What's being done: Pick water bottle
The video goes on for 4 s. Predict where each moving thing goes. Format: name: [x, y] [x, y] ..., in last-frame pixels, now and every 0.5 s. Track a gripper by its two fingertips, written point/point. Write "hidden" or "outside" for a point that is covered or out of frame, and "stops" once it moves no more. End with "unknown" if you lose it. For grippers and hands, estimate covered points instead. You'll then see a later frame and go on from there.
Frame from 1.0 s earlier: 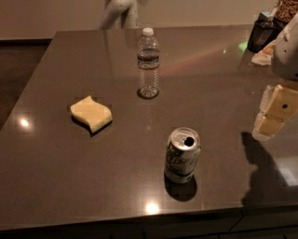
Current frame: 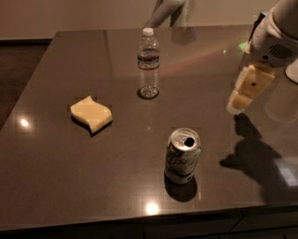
clear plastic water bottle: [149, 65] [149, 65] [149, 65] [149, 65] [149, 65] [149, 64] [150, 60] [151, 56] [149, 43]
robot gripper: [233, 111]/[246, 50] [212, 94]/[230, 42] [186, 82]/[208, 38] [167, 79]/[189, 37] [151, 74]/[173, 35] [143, 68]/[163, 34] [144, 61]/[159, 36] [146, 55]/[155, 38] [145, 41]/[152, 26]

